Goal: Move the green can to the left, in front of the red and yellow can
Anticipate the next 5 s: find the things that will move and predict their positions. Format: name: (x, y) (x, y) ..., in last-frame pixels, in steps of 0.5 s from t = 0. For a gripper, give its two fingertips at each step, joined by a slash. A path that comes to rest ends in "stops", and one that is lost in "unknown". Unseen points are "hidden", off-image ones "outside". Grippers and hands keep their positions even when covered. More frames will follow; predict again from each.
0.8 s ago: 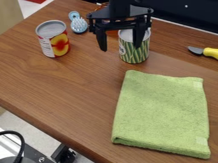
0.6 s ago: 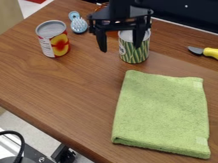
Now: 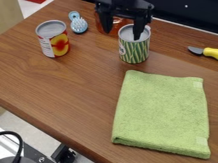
green striped can: (134, 44) (134, 44) (134, 44) (134, 44) (134, 44) (122, 48) (106, 53) (85, 61) (64, 69) (46, 70) (35, 73)
black robot gripper: (107, 33)/(136, 40) (121, 19)/(143, 30) (134, 17)/(156, 26) (142, 21)/(163, 30) (142, 26)/(160, 36) (128, 33)/(144, 46) (112, 40)/(126, 54) (91, 47)/(105, 63) (71, 54)/(83, 71) (55, 55)/(65, 73) (44, 55)/(56, 73)

